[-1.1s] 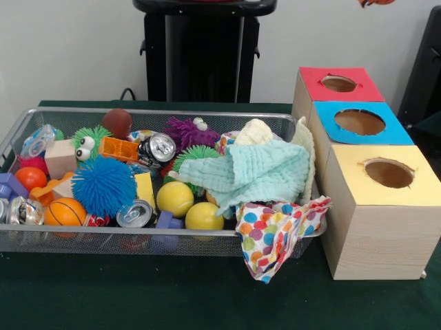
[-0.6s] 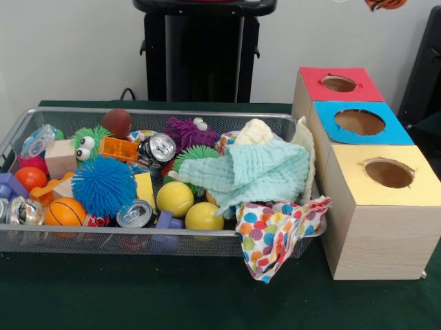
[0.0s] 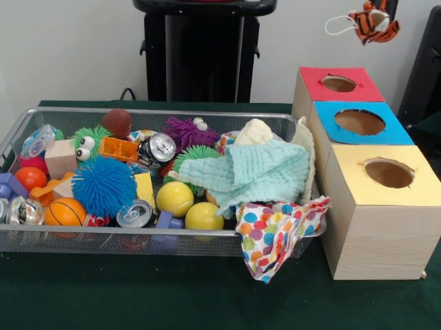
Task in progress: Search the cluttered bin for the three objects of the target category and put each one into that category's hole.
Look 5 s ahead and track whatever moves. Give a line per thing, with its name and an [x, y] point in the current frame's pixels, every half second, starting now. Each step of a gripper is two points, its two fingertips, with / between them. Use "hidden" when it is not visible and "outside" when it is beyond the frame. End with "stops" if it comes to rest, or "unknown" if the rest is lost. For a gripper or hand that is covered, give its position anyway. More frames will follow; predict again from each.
orange striped tiger plush toy: [374, 24] [374, 49] [349, 65] [327, 74] [322, 79] [328, 78] [337, 75] [342, 74] [343, 76] [343, 78] hidden
gripper: [374, 17]/[373, 17] [376, 46]/[376, 46] [358, 65]/[358, 65] [330, 73]/[329, 72] [322, 80]/[321, 80] [328, 79]/[328, 79] [335, 75]/[335, 75] [344, 74]/[343, 74] [344, 76]/[344, 76] [349, 73]/[345, 73] [362, 58]/[341, 57]

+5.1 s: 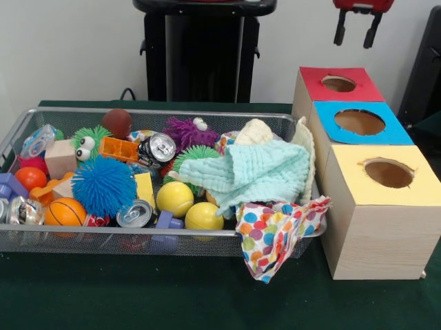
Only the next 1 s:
gripper: [359, 49]/[338, 47] [349, 39]/[326, 35] [310, 35]/[284, 30]

